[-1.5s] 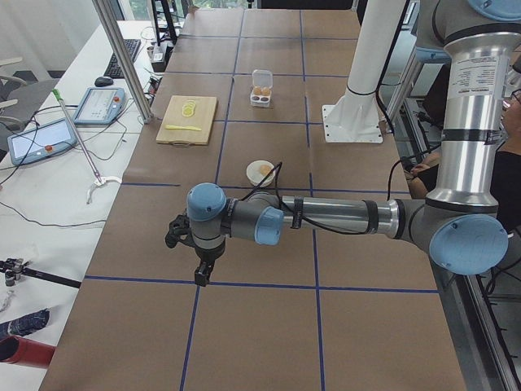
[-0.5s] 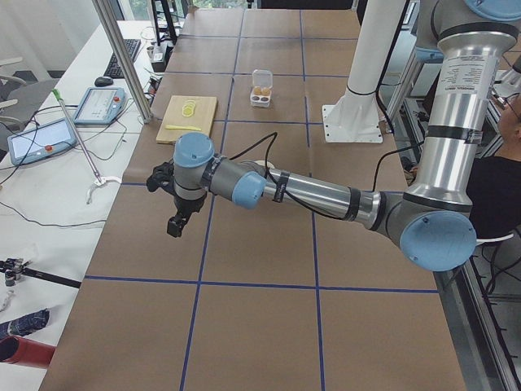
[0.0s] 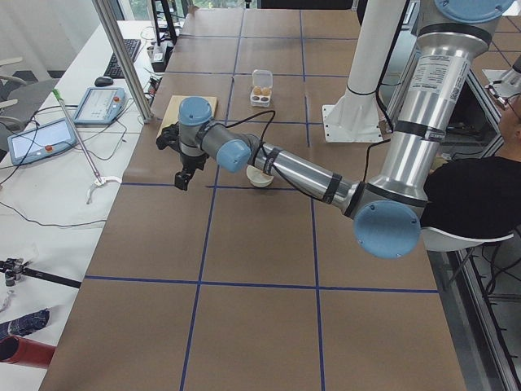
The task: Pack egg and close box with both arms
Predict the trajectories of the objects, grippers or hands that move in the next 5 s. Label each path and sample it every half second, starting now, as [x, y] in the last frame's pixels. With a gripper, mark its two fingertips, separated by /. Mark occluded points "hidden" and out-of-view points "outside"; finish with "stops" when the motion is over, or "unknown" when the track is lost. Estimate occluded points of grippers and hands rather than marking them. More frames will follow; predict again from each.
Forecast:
brown egg: hidden hidden hidden [266, 171] [266, 171] [266, 171] [266, 171] [265, 171] [265, 172] [263, 168] [260, 159]
robot's left gripper: [185, 189]/[200, 171] [220, 170]/[225, 151] [247, 169]/[248, 151] [260, 170]/[260, 155] [260, 173]/[260, 160] [260, 175]/[260, 162] [261, 177]/[261, 164] [265, 177]/[265, 165] [265, 179]/[265, 168] [265, 179]/[265, 169] [264, 172]/[264, 161]

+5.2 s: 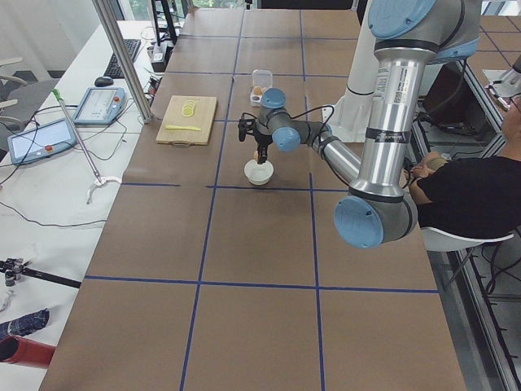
robot's left gripper: [260, 164]/[260, 153] [252, 136]/[252, 124] [264, 107]/[262, 95] [266, 97]/[265, 86] [265, 97]/[264, 86] [264, 98]/[263, 81] [256, 98]/[256, 80] [246, 103]/[247, 85] [224, 115]/[227, 97] [212, 135]/[219, 118] [207, 157]/[217, 139]
robot's right gripper: [249, 10]/[251, 5] [249, 10]/[251, 5] [249, 9]/[250, 4] [249, 9]/[251, 4] [249, 9]/[251, 4] [249, 9]/[251, 4] [248, 12]/[250, 7] [252, 37]/[255, 33] [263, 65]/[264, 64] [265, 83]/[265, 83] [258, 90]/[258, 90]

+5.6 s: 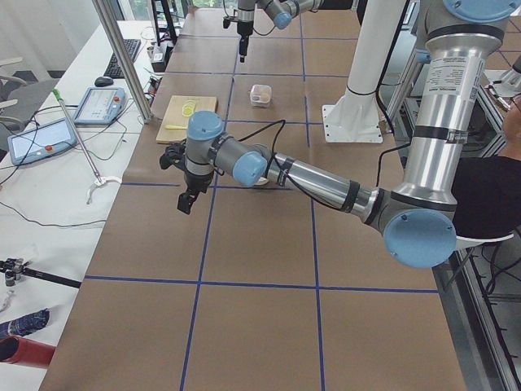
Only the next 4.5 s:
robot's left gripper: [187, 212]/[203, 193] [190, 245]/[206, 222] [204, 269]/[217, 243] [209, 287]/[220, 260] [211, 293]/[222, 266] [210, 292]/[222, 264] [212, 289]/[222, 261] [216, 286]/[222, 257] stops
robot's right gripper: [243, 63]/[245, 57] [246, 31]/[245, 23] [253, 14]/[254, 9] [255, 12]/[256, 5] [257, 11]/[258, 4] [253, 5]/outside stops

